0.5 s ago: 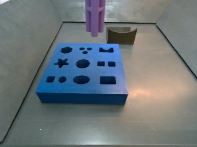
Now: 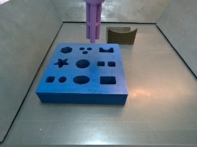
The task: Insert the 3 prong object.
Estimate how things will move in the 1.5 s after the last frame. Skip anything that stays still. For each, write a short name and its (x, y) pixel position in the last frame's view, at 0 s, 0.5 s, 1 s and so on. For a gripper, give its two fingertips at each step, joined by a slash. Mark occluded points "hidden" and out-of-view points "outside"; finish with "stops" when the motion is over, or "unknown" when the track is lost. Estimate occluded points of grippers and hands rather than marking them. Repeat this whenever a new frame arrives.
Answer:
purple three-prong peg: (94, 13) (91, 22) (85, 24) (86, 31)
robot gripper: outside (80, 12)/(102, 13) (74, 14)/(96, 16) (76, 22)/(97, 23)

